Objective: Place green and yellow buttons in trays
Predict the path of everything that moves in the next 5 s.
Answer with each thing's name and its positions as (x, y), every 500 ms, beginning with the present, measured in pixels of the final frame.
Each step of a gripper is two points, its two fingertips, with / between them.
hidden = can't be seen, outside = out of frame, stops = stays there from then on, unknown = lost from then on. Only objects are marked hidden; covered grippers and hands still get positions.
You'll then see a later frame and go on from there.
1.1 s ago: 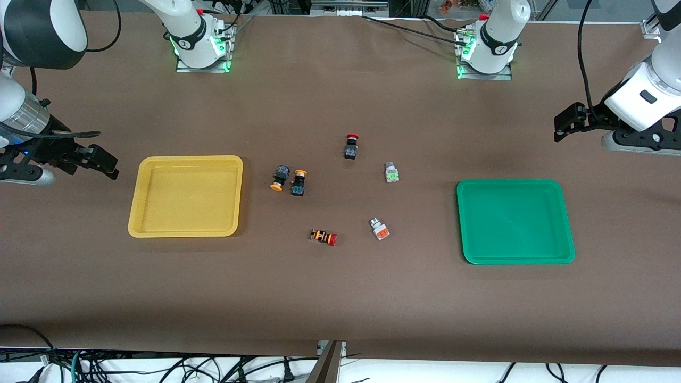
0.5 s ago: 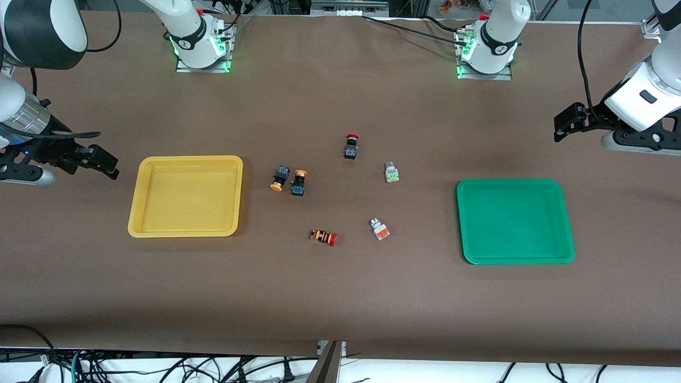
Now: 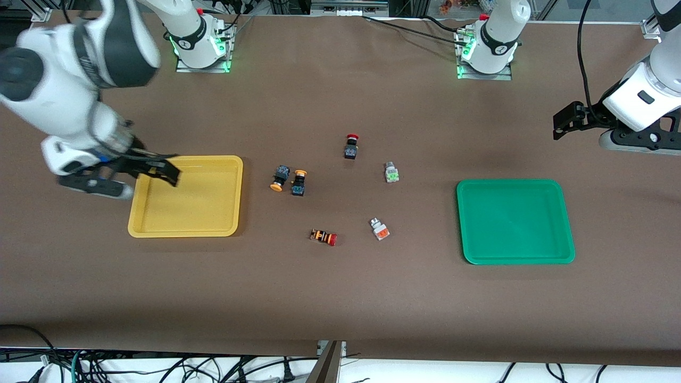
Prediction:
yellow-capped black button: (280, 178) (280, 178) (280, 178) (280, 178) (280, 178) (280, 178) (278, 181) (221, 185) (165, 188) (177, 198) (177, 198)
robot's left gripper: (556, 136)/(599, 139) (556, 136)/(599, 139) (555, 135)/(599, 139) (553, 130)/(596, 134) (504, 138)/(542, 145) (441, 183)/(473, 184) (405, 195)/(435, 189) (378, 177)/(405, 175) (381, 177)/(401, 176) (388, 174)/(400, 174) (475, 205)/(489, 207)
robot's right gripper: (140, 176)/(175, 183) (242, 185)/(270, 196) (263, 191)/(286, 203) (266, 187)/(286, 200) (270, 186)/(286, 196) (275, 188)/(285, 194) (275, 189)/(285, 194) (217, 199)/(229, 202) (168, 202)/(181, 204) (158, 201)/(186, 206) (220, 189)/(246, 197)

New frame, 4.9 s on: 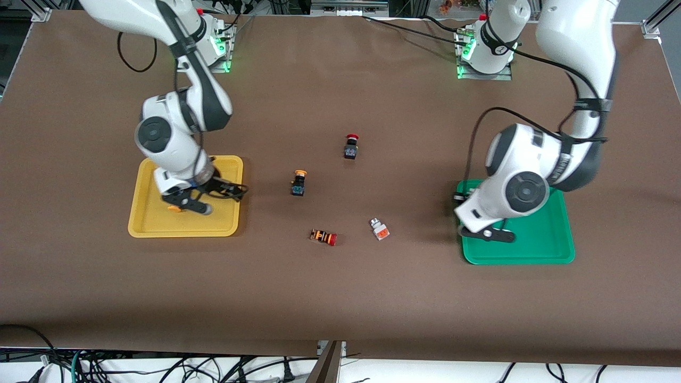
yellow-capped black button: (299, 183) (299, 183) (299, 183) (299, 183) (254, 192) (215, 199) (214, 202) stops
white and orange button: (379, 229) (379, 229) (379, 229) (379, 229) hidden hidden hidden hidden (507, 233) (529, 235) (522, 233)
robot's left gripper: (462, 202)/(476, 203) (491, 224)/(505, 228) (460, 220)/(490, 226) (402, 227)/(430, 215) (377, 238)/(399, 221) (365, 228)/(380, 219) (377, 229)/(385, 225) (426, 224)/(436, 221) (496, 226)/(506, 227) (524, 228)/(535, 232) (522, 214)/(555, 226)
robot's right gripper: (210, 191)/(236, 200) (274, 181)/(298, 190) (290, 186)/(311, 194) (295, 191)/(307, 195) (250, 198)/(264, 202) (204, 205)/(218, 207) (194, 203)/(220, 206) (170, 211)/(200, 215) (105, 178)/(141, 183) (88, 164)/(127, 168) (53, 146)/(95, 150)

